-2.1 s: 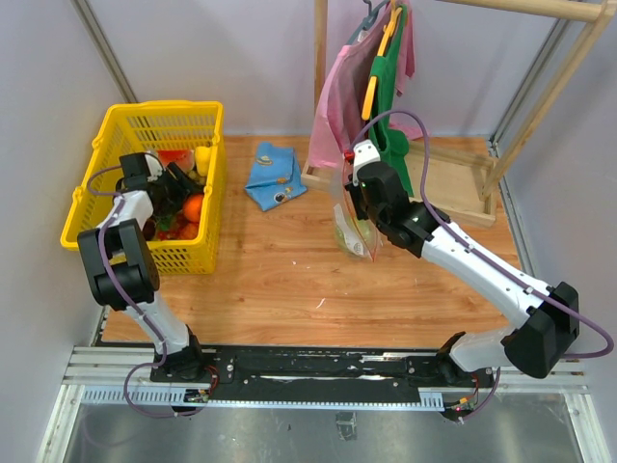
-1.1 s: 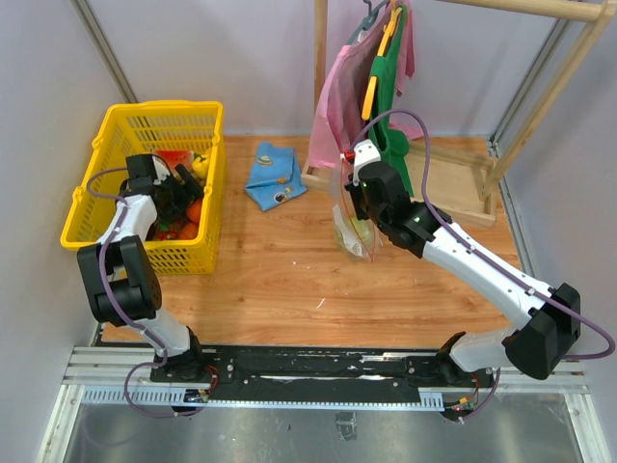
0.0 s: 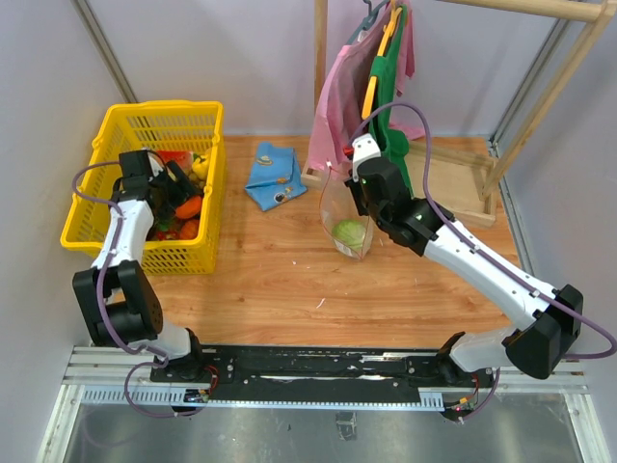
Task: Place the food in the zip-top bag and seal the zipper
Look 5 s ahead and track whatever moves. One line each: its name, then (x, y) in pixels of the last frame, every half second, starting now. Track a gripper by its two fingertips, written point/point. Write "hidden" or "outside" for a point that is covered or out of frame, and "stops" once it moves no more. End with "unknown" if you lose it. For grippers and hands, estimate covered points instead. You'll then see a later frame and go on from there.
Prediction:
clear zip-top bag: (347, 214) (346, 215) (340, 216) (337, 217) (334, 221) (328, 224) (321, 227) stops
orange: (189, 205) (178, 196) (206, 183) (252, 193) (290, 206) (307, 213) (305, 215) (304, 214) (307, 230) (312, 246) (316, 249)
green cabbage: (349, 233) (352, 236) (346, 238) (344, 239) (343, 241) (340, 244) (333, 248) (330, 251) stops
robot's left gripper: (180, 207)/(199, 191) (166, 195)/(188, 179) (193, 175)/(216, 164) (249, 184)/(268, 178) (295, 195)/(312, 193) (301, 201)/(320, 198) (296, 207)/(318, 203) (288, 207)/(314, 200) (284, 209)/(316, 202) (274, 209)/(305, 205) (275, 235)/(297, 232)
robot's right gripper: (360, 189)/(361, 189) (359, 188)/(359, 187) (352, 191)/(353, 191) (345, 193)/(345, 192) (336, 198)/(336, 198) (329, 202)/(330, 202) (323, 203)/(323, 203) (316, 207)/(316, 207) stops

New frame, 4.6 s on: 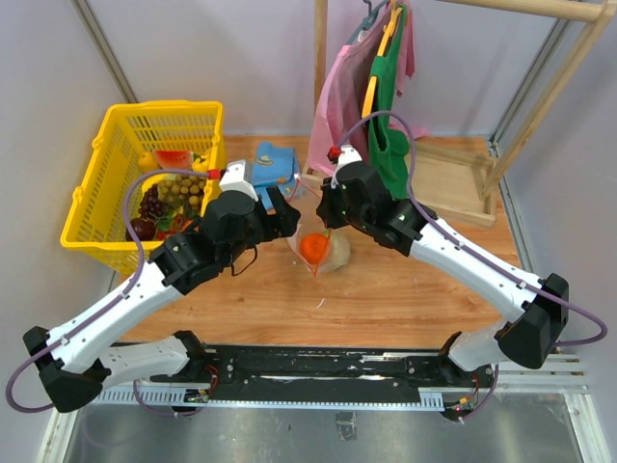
clear zip-top bag: (318, 229) (318, 227) (319, 228) (324, 228) (329, 227) stops
orange: (314, 248) (316, 250) (319, 251) (325, 253) (330, 257) (332, 258) stops
green cabbage: (333, 251) (327, 253) (313, 254) (313, 253) (327, 253) (331, 253) stops
robot's left gripper: (268, 216)/(298, 211) (285, 236)/(296, 234) (302, 216)/(302, 216) (305, 235)/(306, 235) (296, 234)/(308, 233) (265, 210)/(293, 208) (187, 200)/(220, 188) (164, 221)/(191, 203) (174, 237)/(197, 221) (183, 241)/(204, 225) (179, 239)/(201, 223)
robot's right gripper: (317, 211)/(318, 211) (318, 213)/(318, 213) (349, 201)/(349, 201) (351, 204)/(351, 203) (346, 204)/(346, 204) (346, 204)/(346, 204) (346, 204)/(346, 204) (344, 205)/(345, 205) stops

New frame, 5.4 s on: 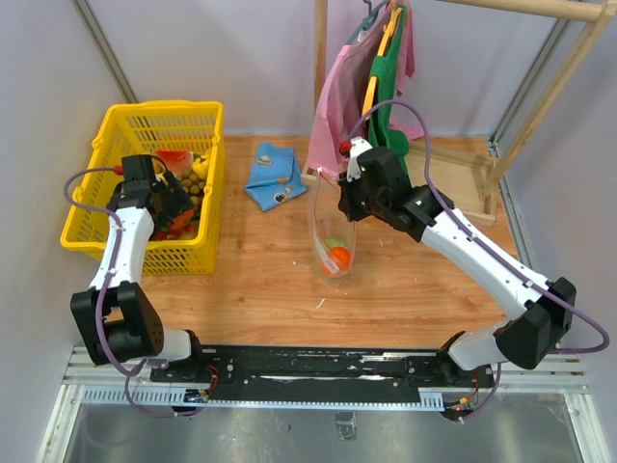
clear zip-top bag: (333, 226) (329, 228) (326, 231) (324, 232) stops
orange: (336, 259) (334, 258) (333, 258) (331, 257) (330, 257) (329, 257) (326, 257) stops
small orange pumpkin: (181, 219) (176, 196) (200, 170) (265, 184) (309, 214) (313, 219) (312, 213) (309, 209) (313, 218) (314, 223) (311, 224)
robot's left gripper: (166, 223)/(189, 206) (158, 198)/(185, 183) (181, 178)/(210, 170) (248, 182)/(273, 189) (300, 205)/(320, 229) (307, 207)/(322, 237) (301, 199)/(319, 227) (295, 194)/(316, 218) (294, 191)/(320, 219) (284, 191)/(313, 214) (281, 223)/(304, 230)
robot's right gripper: (340, 206)/(340, 205) (338, 205)/(338, 205) (335, 203)/(335, 203) (332, 203)/(333, 203) (332, 203)/(332, 203) (331, 204)/(332, 204) (327, 206)/(327, 205) (321, 206)/(321, 206) stops

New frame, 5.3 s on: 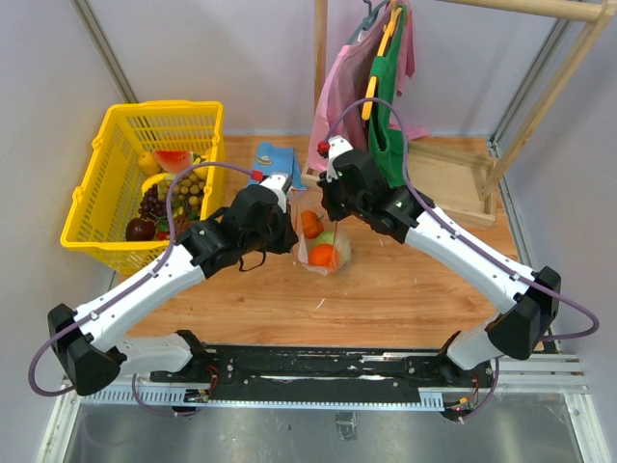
clear zip-top bag: (321, 232) (326, 230) (329, 228) (332, 224) stops
small orange pumpkin: (309, 225) (313, 226) (315, 227) (321, 225) stops
robot's left gripper: (297, 238)/(297, 238) (302, 228)/(302, 228) (304, 231)/(306, 231) (281, 218)/(304, 221) (209, 194)/(244, 189) (157, 199)/(190, 181) (164, 230)/(192, 212) (186, 246)/(202, 236) (187, 254)/(209, 240) (194, 257)/(213, 244) (189, 236)/(196, 231)
robot's right gripper: (324, 203)/(324, 202) (353, 191)/(354, 191) (346, 195)/(346, 195) (344, 197)/(344, 197) (344, 199)/(344, 199) (341, 202)/(341, 202) stops

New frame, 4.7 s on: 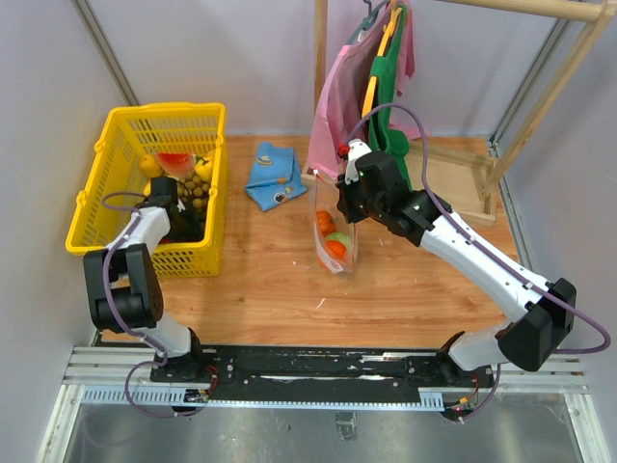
clear zip-top bag: (335, 224) (335, 224) (335, 224) (335, 224) (332, 225) (327, 230) (329, 229) (329, 229) (327, 231) stops
orange: (333, 254) (333, 254) (333, 254) (332, 254) (331, 253) (329, 255) (331, 252) (330, 252) (328, 253) (325, 254) (318, 254)
yellow bell pepper: hidden (193, 236) hidden hidden (190, 232) (189, 209) (210, 187) (265, 189) (314, 214) (317, 220) (313, 216)
robot's left gripper: (195, 251)/(206, 244) (180, 231)/(195, 222) (185, 259)/(209, 244) (192, 262)/(212, 249) (180, 235)/(200, 222) (173, 205)/(195, 192) (198, 179)/(221, 171) (259, 185)/(278, 184) (309, 214)/(328, 213) (306, 217)/(328, 212) (302, 213)/(324, 206)
robot's right gripper: (339, 206)/(339, 206) (339, 206)/(339, 206) (338, 206)/(339, 206) (338, 206)/(338, 206) (337, 204)/(338, 204) (334, 199)/(335, 199) (339, 198)/(339, 198) (336, 199)/(337, 199) (334, 200)/(334, 200) (330, 202)/(330, 202) (324, 206)/(324, 206)

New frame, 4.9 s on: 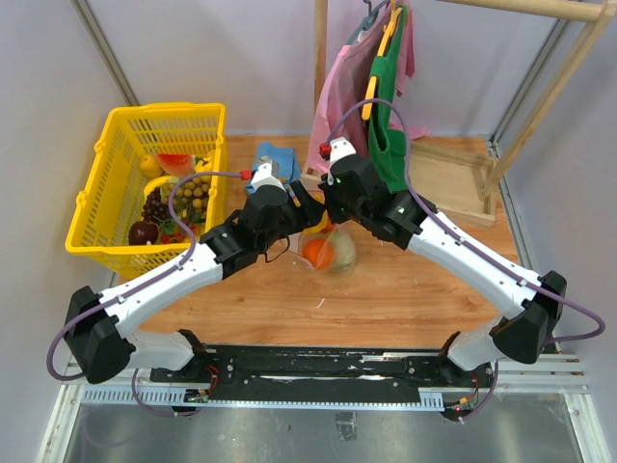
orange: (318, 254) (319, 255) (320, 257) (322, 258) (322, 260) (323, 264) (330, 266) (330, 264) (327, 262) stops
small orange pumpkin: (322, 221) hidden hidden hidden hidden hidden hidden hidden (320, 236) stops
yellow bell pepper: (312, 215) (316, 219) (320, 223) (320, 223) (319, 223) (318, 229) (325, 230) (328, 231) stops
green cabbage: (338, 250) (338, 250) (338, 251) (338, 250) (336, 251) (329, 260) (335, 261) stops
robot's left gripper: (301, 213)/(323, 205) (299, 214)/(327, 206) (292, 218)/(317, 213) (277, 236)/(298, 232) (297, 239)/(297, 239) (306, 232)/(306, 232) (310, 240)/(310, 240) (308, 236)/(308, 236) (296, 230)/(312, 229) (234, 202)/(265, 195) (161, 207)/(195, 187)
robot's right gripper: (325, 205)/(325, 205) (325, 206)/(325, 206) (324, 208)/(324, 207) (323, 209)/(323, 209) (329, 208)/(329, 208) (347, 206)/(347, 206) stops

